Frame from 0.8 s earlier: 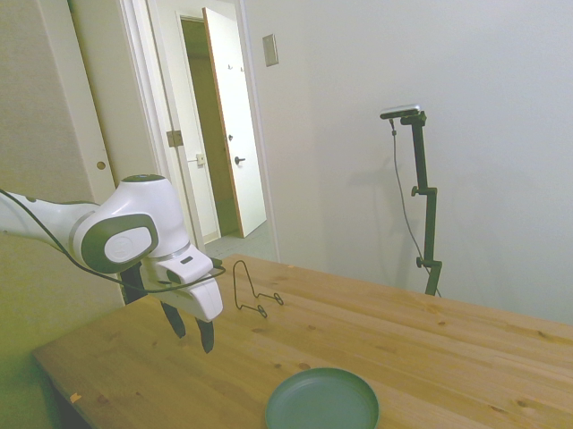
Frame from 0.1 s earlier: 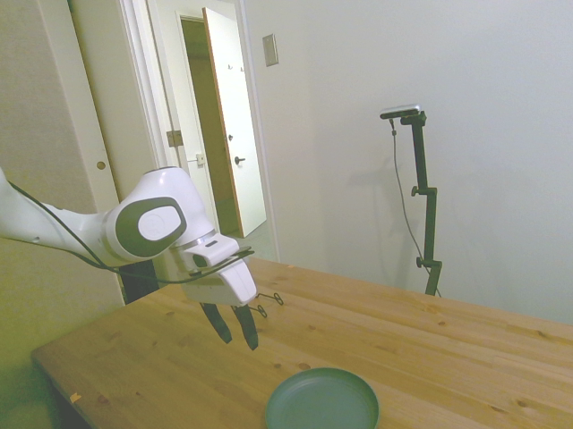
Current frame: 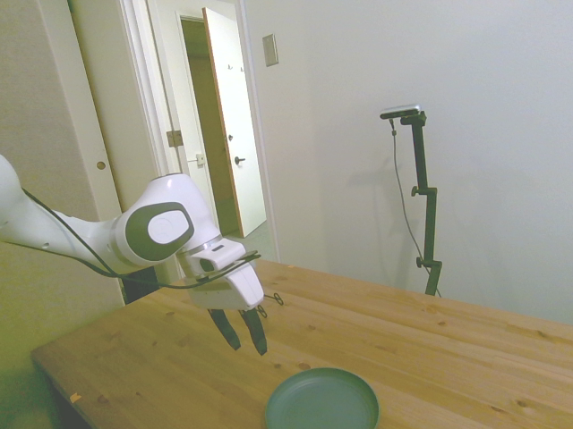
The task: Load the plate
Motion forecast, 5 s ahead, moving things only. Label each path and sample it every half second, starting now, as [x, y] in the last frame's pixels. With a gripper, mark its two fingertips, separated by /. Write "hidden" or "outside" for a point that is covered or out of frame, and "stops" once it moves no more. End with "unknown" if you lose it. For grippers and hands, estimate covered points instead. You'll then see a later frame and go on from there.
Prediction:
green plate: [322, 408] [322, 408] [322, 408] [322, 408] [322, 408] [318, 410] [310, 412] [293, 386] [274, 354] [248, 303] [227, 264]
gripper: [260, 348]/[236, 343] [289, 376]/[265, 372] [292, 390]/[268, 383] [296, 398]/[272, 390] [295, 397]/[274, 390] [285, 396]/[274, 392] [279, 388]/[277, 387] [264, 354]/[264, 354] [246, 311]/[246, 311] [232, 265]/[232, 265] [206, 223]/[205, 223]

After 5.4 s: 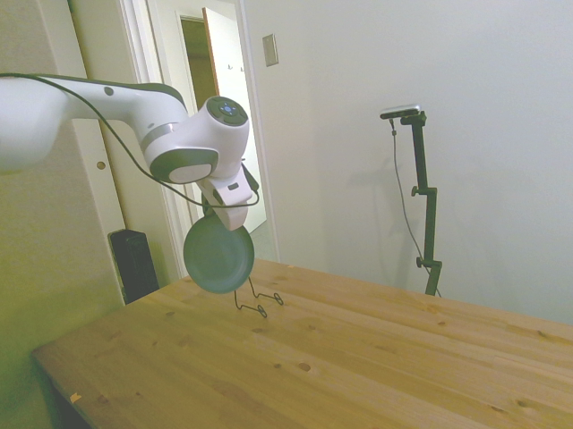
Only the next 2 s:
green plate: [218, 253] [225, 256] [231, 260] [240, 262] [244, 264]
gripper: [211, 217]/[211, 217] [234, 216]/[234, 216] [225, 225]/[225, 225] [235, 228]/[235, 228] [239, 231]/[239, 231]

